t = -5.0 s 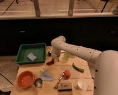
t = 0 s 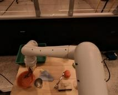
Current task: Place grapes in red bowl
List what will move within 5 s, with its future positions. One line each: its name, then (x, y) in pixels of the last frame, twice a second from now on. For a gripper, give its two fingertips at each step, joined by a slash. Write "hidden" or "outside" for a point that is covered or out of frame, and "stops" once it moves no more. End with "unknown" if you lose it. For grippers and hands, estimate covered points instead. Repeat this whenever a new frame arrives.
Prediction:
robot's right gripper: (32, 72)/(29, 71) (31, 72)/(28, 71) (31, 73)/(27, 72) stops

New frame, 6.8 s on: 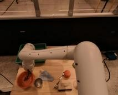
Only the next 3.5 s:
bunch of dark grapes: (28, 75) (28, 75) (28, 75) (33, 76) stops
red bowl: (26, 79) (26, 79) (26, 79) (29, 77) stops
robot's right gripper: (30, 73)/(27, 73) (32, 74)/(25, 72) (35, 74)/(21, 72) (35, 74)/(20, 72) (35, 74)/(21, 72) stops

